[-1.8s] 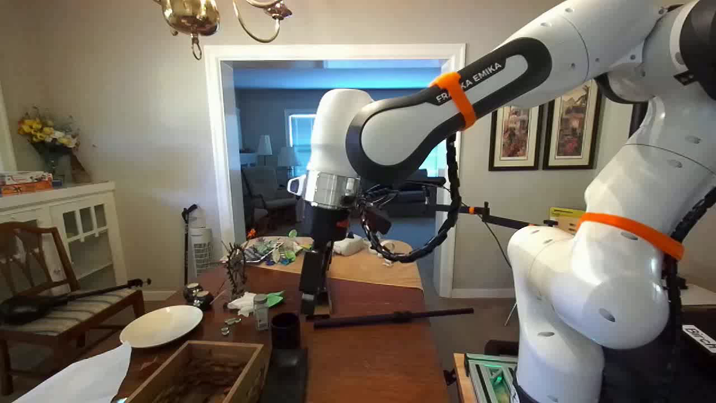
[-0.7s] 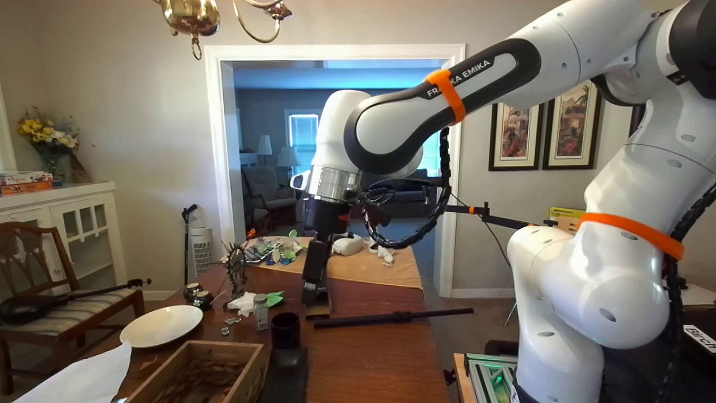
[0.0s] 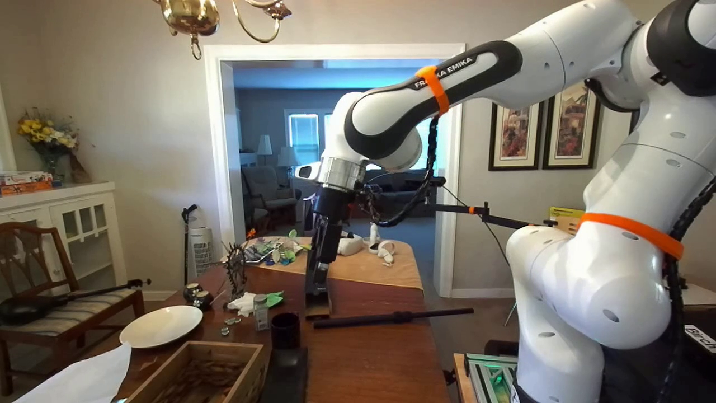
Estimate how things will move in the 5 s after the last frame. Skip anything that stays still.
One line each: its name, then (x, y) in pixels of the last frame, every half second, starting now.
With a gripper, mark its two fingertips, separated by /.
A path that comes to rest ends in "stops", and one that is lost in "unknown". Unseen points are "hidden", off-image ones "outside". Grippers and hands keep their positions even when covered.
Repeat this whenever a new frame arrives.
gripper: (313, 271)/(318, 283) (313, 261)/(308, 275) (322, 255)/(309, 268) (324, 254)/(312, 265) (323, 254)/(311, 265) (323, 252)/(311, 264) (333, 257)/(321, 270) (335, 262)/(327, 276) (355, 274)/(348, 289) stops

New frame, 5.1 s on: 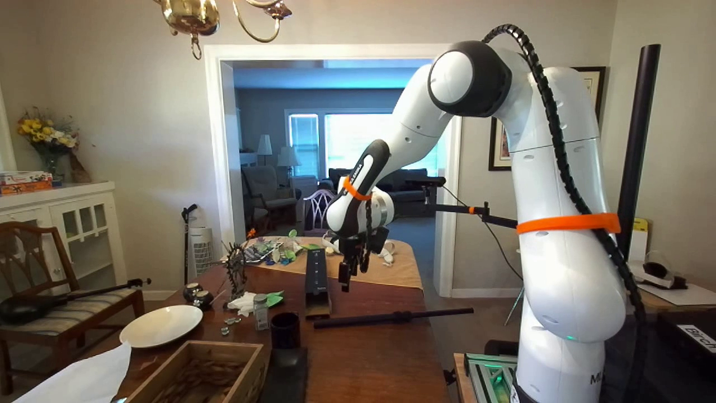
gripper: (353, 276)/(346, 291) (347, 272)/(339, 286) (340, 276)/(335, 289) (337, 276)/(334, 289) (331, 269)/(327, 284) (327, 274)/(326, 293) (325, 276)/(326, 297) stops

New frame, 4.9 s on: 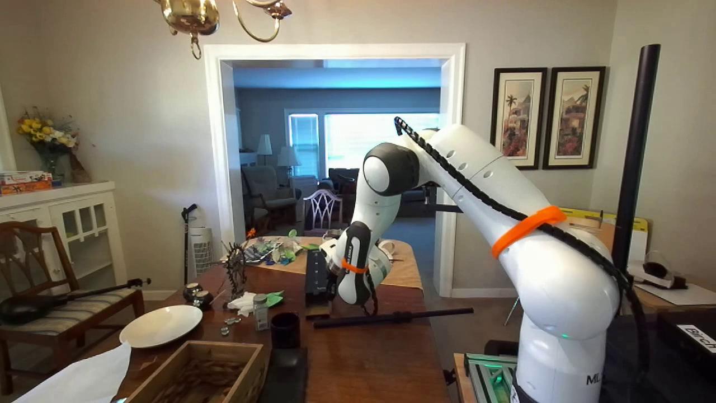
gripper: (328, 280)/(326, 298) (330, 288)/(329, 294) (324, 293)/(324, 293) (317, 284)/(315, 295) (316, 272)/(310, 293) (319, 272)/(314, 288) (321, 273)/(316, 291) (322, 274)/(318, 290) (320, 283)/(319, 286) (321, 283)/(320, 287) (326, 275)/(321, 290)

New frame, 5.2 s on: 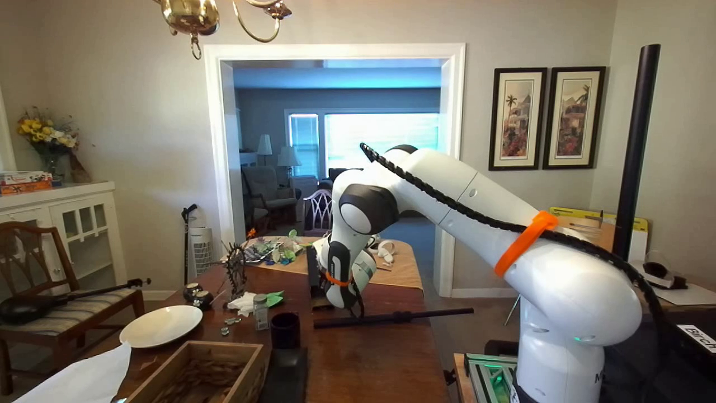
gripper: (327, 271)/(320, 291) (325, 276)/(322, 287) (323, 274)/(317, 292) (319, 279)/(315, 292) (316, 285)/(316, 285) (317, 281)/(314, 289) (320, 273)/(314, 292) (322, 265)/(316, 286) (325, 265)/(320, 285) (326, 272)/(323, 292) (324, 279)/(323, 288)

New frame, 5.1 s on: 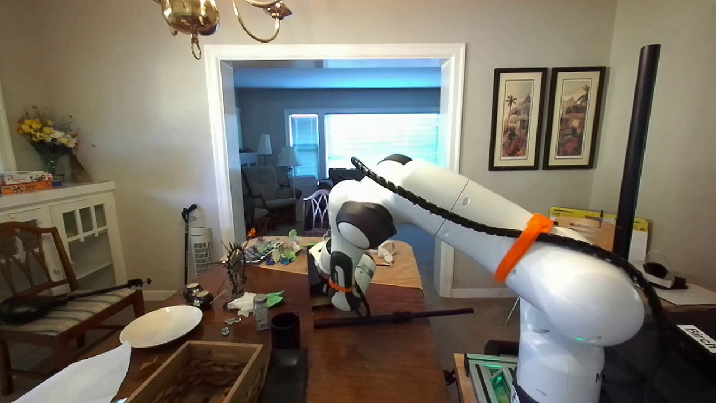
long black metal channel: (321, 280) (321, 280) (322, 281) (323, 282) (322, 283) (318, 284) (315, 284) (314, 284) (312, 285) (307, 286) (304, 287)
gripper: (324, 280)/(323, 287) (324, 281)/(324, 282) (325, 281)/(324, 282) (326, 283)/(326, 284) (324, 287)/(324, 288) (320, 290)/(320, 291) (317, 291)/(317, 292) (316, 291)/(316, 292) (313, 292)/(313, 293) stops

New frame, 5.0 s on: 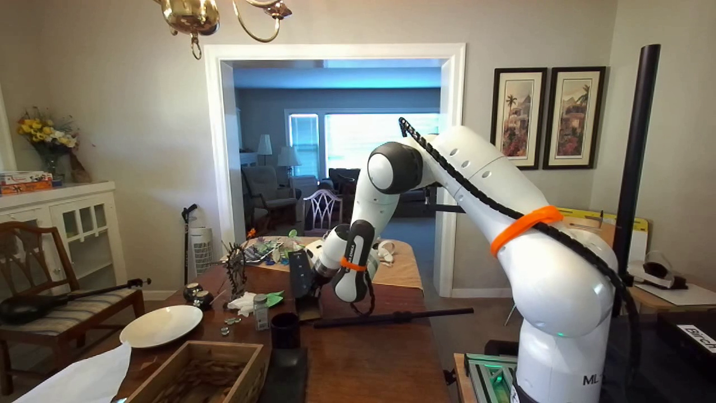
gripper: (310, 294)/(309, 295) (310, 297)/(310, 298) (313, 296)/(313, 297) (312, 296)/(312, 297) (311, 296)/(309, 306) (313, 296)/(306, 314) (317, 247)/(306, 260) (328, 211)/(318, 221) (328, 210)/(318, 220) (343, 224)/(331, 233) (347, 241)/(336, 245)

